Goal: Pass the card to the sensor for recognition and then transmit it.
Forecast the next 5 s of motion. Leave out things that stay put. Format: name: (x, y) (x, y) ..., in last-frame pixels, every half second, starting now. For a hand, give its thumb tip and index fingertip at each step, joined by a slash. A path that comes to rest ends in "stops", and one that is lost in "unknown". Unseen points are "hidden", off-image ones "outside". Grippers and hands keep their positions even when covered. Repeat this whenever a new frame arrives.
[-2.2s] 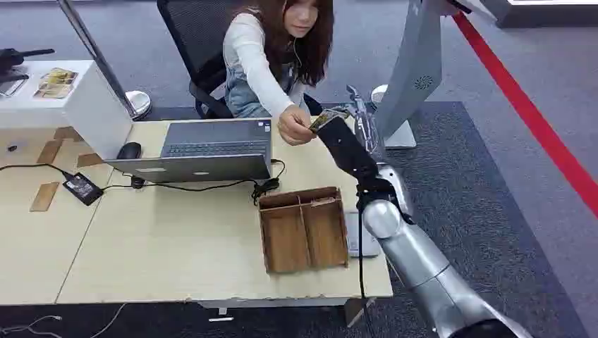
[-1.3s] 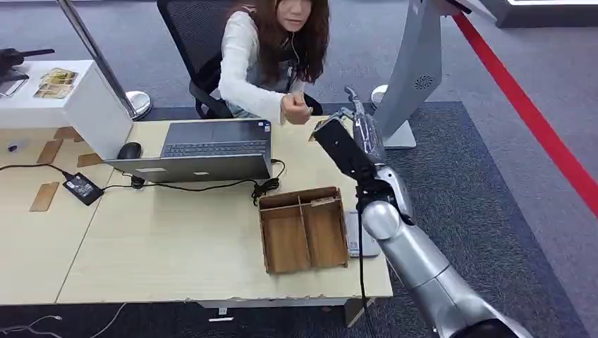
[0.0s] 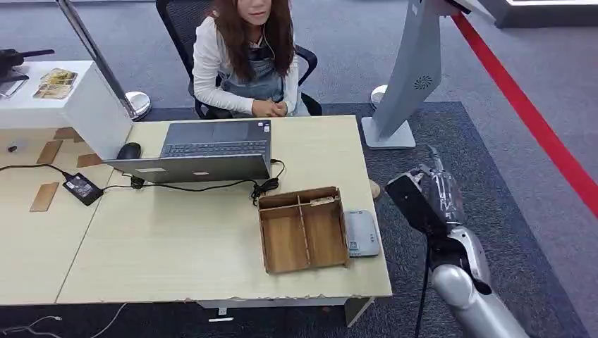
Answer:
robot hand: (401, 184)/(401, 176) (383, 197)/(382, 190) (378, 208)/(378, 201) (377, 215)/(378, 209) (374, 227)/(375, 219) (376, 233)/(377, 225) (379, 229)/(380, 222) (376, 179)/(377, 172) (368, 105)/(369, 96) (355, 48)/(357, 38) (334, 60)/(336, 45)
human hand on the left: (278, 106)/(282, 112) (278, 106)/(282, 112) (278, 106)/(283, 112) (278, 106)/(282, 112) (278, 106)/(282, 112) (278, 106)/(282, 112) (278, 106)/(282, 112) (291, 96)/(295, 98) (314, 80)/(319, 74) (332, 72)/(340, 61) (311, 73)/(319, 70)

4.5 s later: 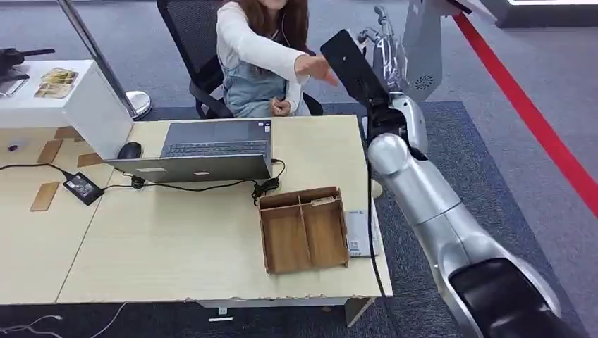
robot hand: (355, 48)/(357, 38) (334, 60)/(336, 45) (312, 73)/(316, 51) (322, 102)/(329, 66) (353, 142)/(365, 87) (329, 207)/(336, 142) (309, 223)/(309, 156) (303, 226)/(303, 161) (307, 224)/(310, 161) (305, 224)/(307, 164) (304, 225)/(305, 169)
human hand on the left: (332, 72)/(340, 61) (311, 73)/(319, 70) (290, 75)/(299, 80) (278, 88)/(285, 96) (272, 108)/(275, 115) stops

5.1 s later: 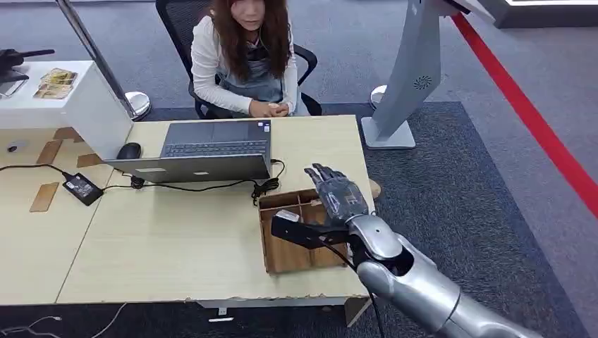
beige paper card: (322, 201) (322, 201) (322, 201) (322, 201) (322, 201) (322, 201) (322, 201) (320, 201) (318, 200) (322, 189) (335, 161)
robot hand: (304, 225)/(305, 170) (308, 223)/(310, 168) (312, 221)/(316, 167) (317, 219)/(319, 165) (316, 218)/(319, 166) (319, 214)/(323, 169) (321, 212)/(324, 176) (322, 209)/(325, 185) (323, 204)/(324, 193) (327, 193)/(326, 182) (341, 165)/(338, 153)

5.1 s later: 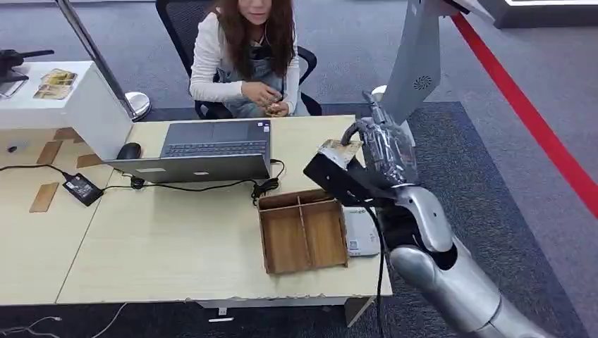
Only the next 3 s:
beige paper card: (341, 151) (323, 120) (313, 106) (302, 98) (293, 91) hidden hidden
robot hand: (348, 156)/(344, 143) (343, 127)/(341, 117) (326, 109)/(327, 93) (309, 119)/(329, 86) (299, 126)/(338, 77) (321, 123)/(373, 63) (337, 120)/(402, 52)
human hand on the left: (280, 94)/(278, 101) (283, 95)/(285, 121) (305, 106)/(306, 115) (296, 97)/(297, 105) (287, 93)/(288, 99) (280, 102)/(281, 108) (274, 110)/(276, 116)

